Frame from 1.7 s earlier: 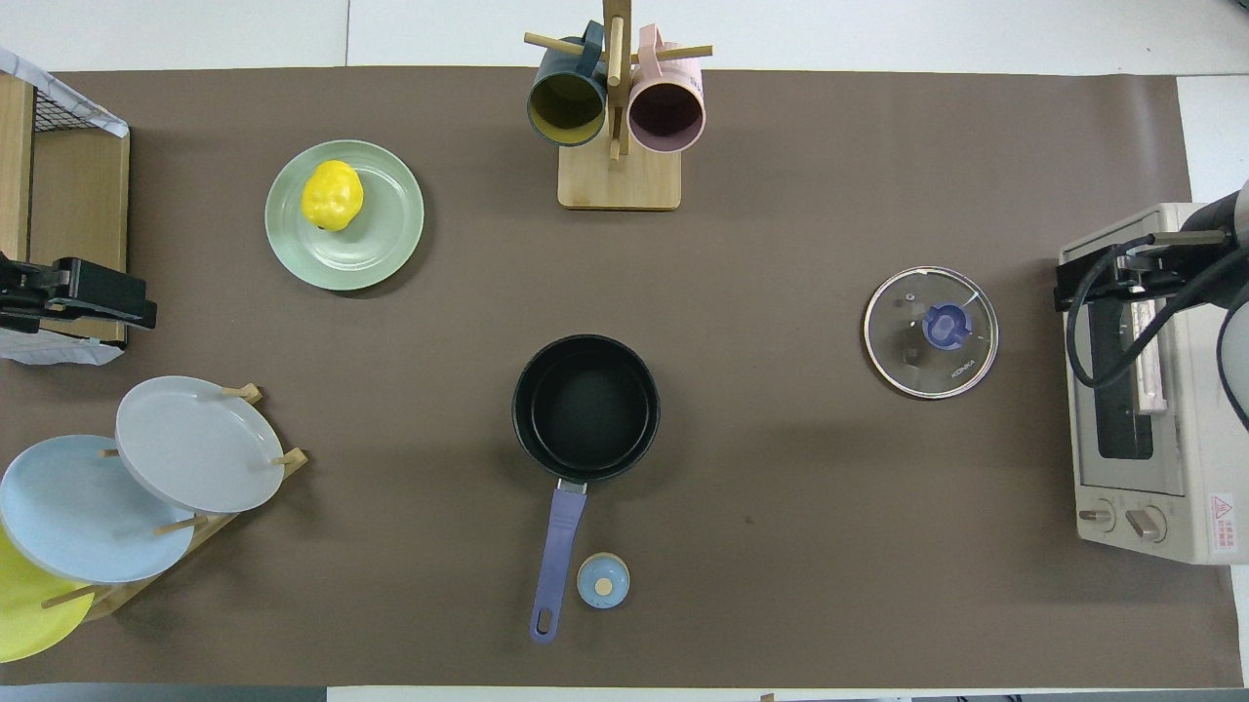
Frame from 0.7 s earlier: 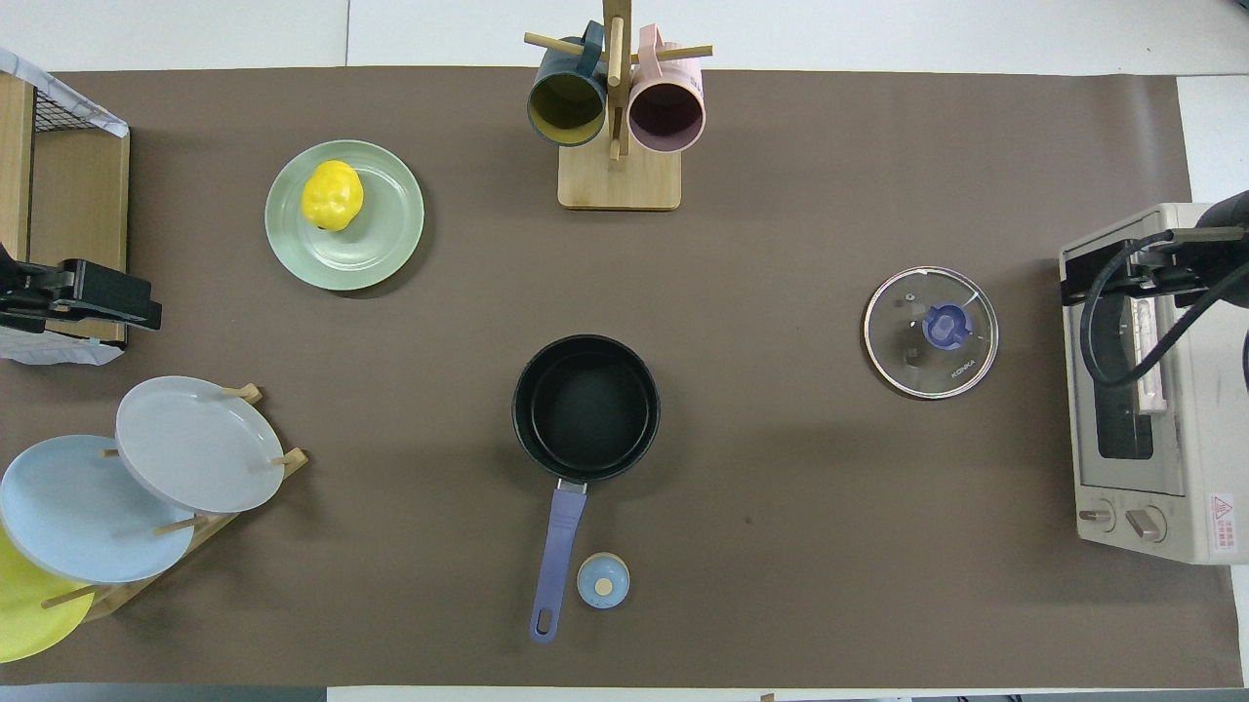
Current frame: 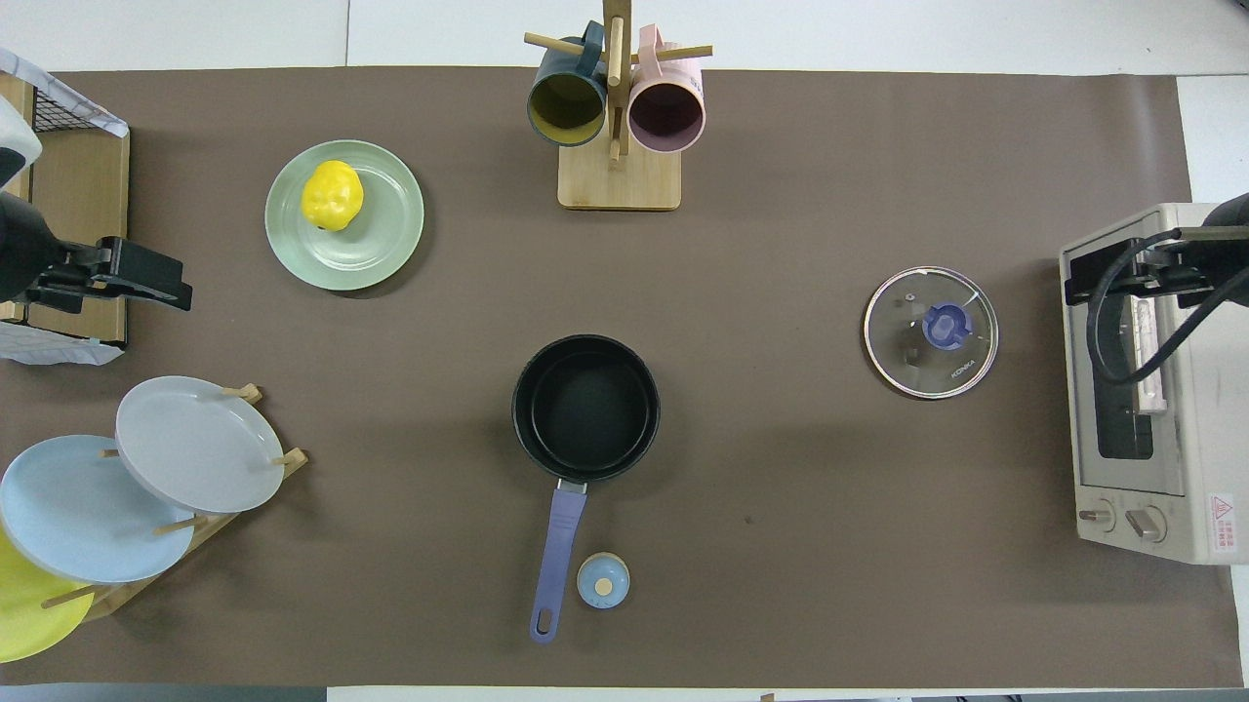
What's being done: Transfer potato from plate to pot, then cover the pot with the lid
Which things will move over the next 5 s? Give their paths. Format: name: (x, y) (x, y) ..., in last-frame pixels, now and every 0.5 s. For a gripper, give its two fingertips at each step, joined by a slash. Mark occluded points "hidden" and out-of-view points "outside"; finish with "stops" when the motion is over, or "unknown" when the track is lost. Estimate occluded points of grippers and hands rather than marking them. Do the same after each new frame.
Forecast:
yellow potato: (332, 195) (332, 195) (332, 195) (332, 195) (332, 195) (332, 195) (322, 192) (408, 274) (536, 379) (576, 408) (585, 423)
glass lid with blue knob: (931, 331) (931, 331) (931, 331) (931, 331) (931, 331) (931, 331) (931, 331) (941, 323) (911, 324) (870, 333) (859, 336)
robot's left gripper: (189, 286)/(88, 290) (269, 222)/(182, 224) (321, 188)/(247, 190) (339, 180)/(270, 179) (357, 190)/(290, 189) (355, 193)/(298, 192) (334, 175)/(287, 178) (400, 261)/(341, 274) (597, 395)/(546, 402) (597, 388)/(549, 395) (610, 408)/(565, 413)
robot's right gripper: (1184, 291)/(1076, 290) (1180, 285)/(1073, 284) (1063, 263)/(972, 266) (990, 268)/(915, 281) (974, 300)/(904, 315) (982, 305)/(915, 324) (966, 312)/(920, 325) (985, 294)/(935, 311) (945, 293)/(887, 313) (910, 302)/(852, 323) (907, 303)/(849, 324)

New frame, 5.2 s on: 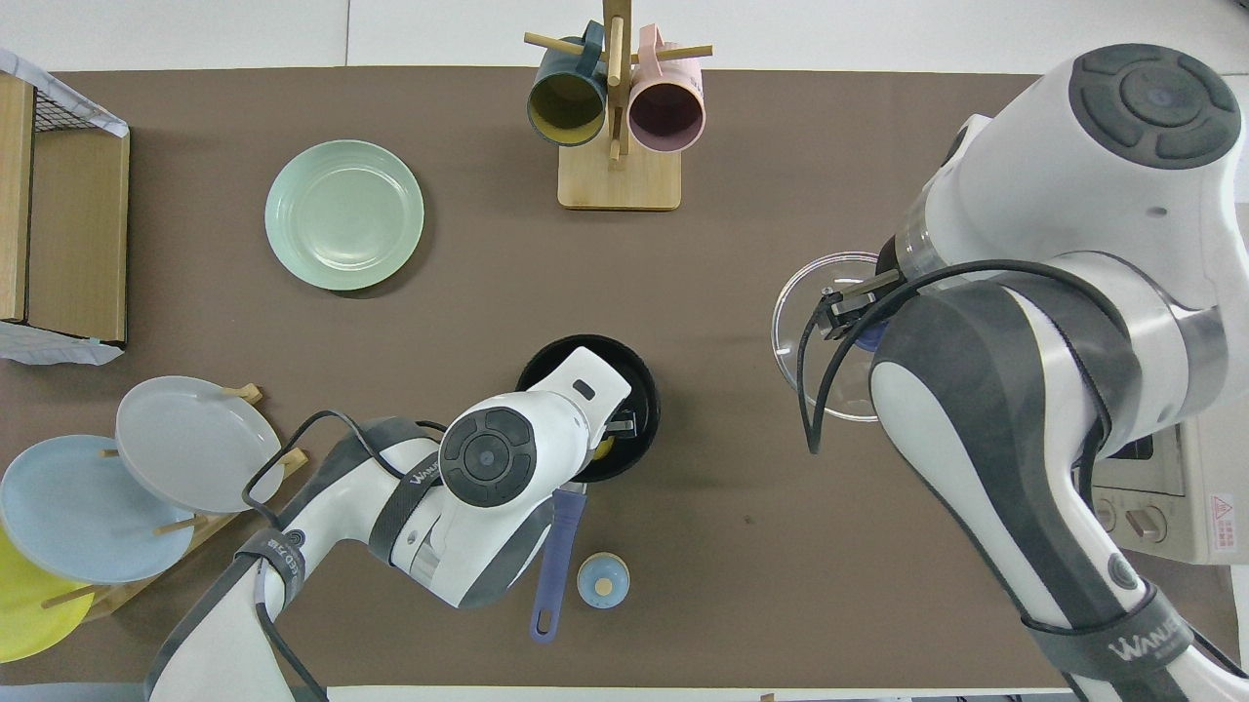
glass lid with blue knob: (855, 337) (829, 339) (822, 333) (690, 371) (601, 398) (586, 404) hidden hidden hidden hidden hidden
robot's left gripper: (613, 416)/(568, 420) (614, 419)/(562, 420) (590, 384)/(515, 388) (313, 307)/(216, 308) (209, 323)/(115, 321) (206, 320)/(111, 317) (158, 322)/(47, 314) (131, 327)/(16, 320) (136, 323)/(22, 316) (130, 322)/(16, 316) (124, 322)/(9, 316)
robot's right gripper: (896, 306)/(837, 326) (870, 310)/(811, 329) (864, 305)/(805, 323) (738, 340)/(677, 353) (628, 385)/(569, 395) (616, 374)/(562, 384) (600, 390)/(547, 401) stops

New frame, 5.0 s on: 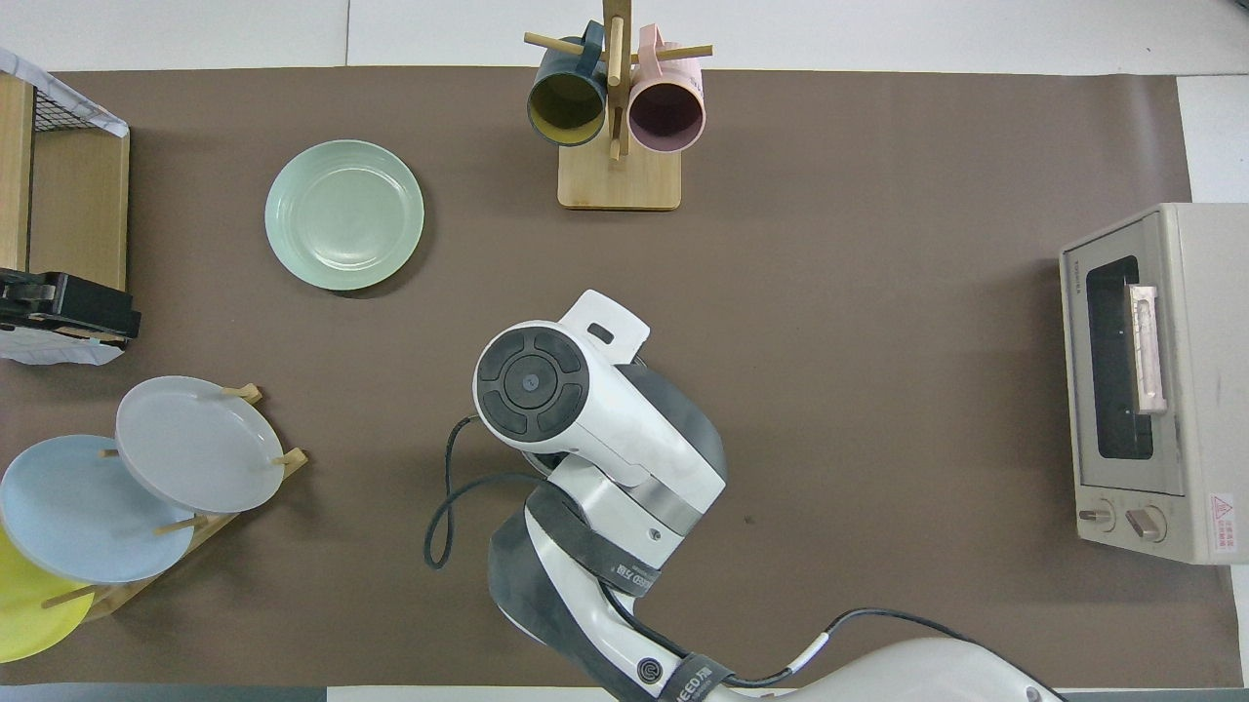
robot's left gripper: (124, 322)/(9, 316) (121, 317)/(7, 312) (119, 317)/(4, 312) (104, 319)/outside (101, 331)/outside (119, 331)/(5, 327) stops
robot's right gripper: (609, 395)/(556, 405) (629, 376)/(552, 390) (759, 301)/(665, 304) (1030, 303)/(916, 308) (1158, 313)/(1043, 317) (1175, 322)/(1059, 324) (1195, 334)/(1082, 331) (1184, 328)/(1072, 327) (1197, 331)/(1085, 327) stops

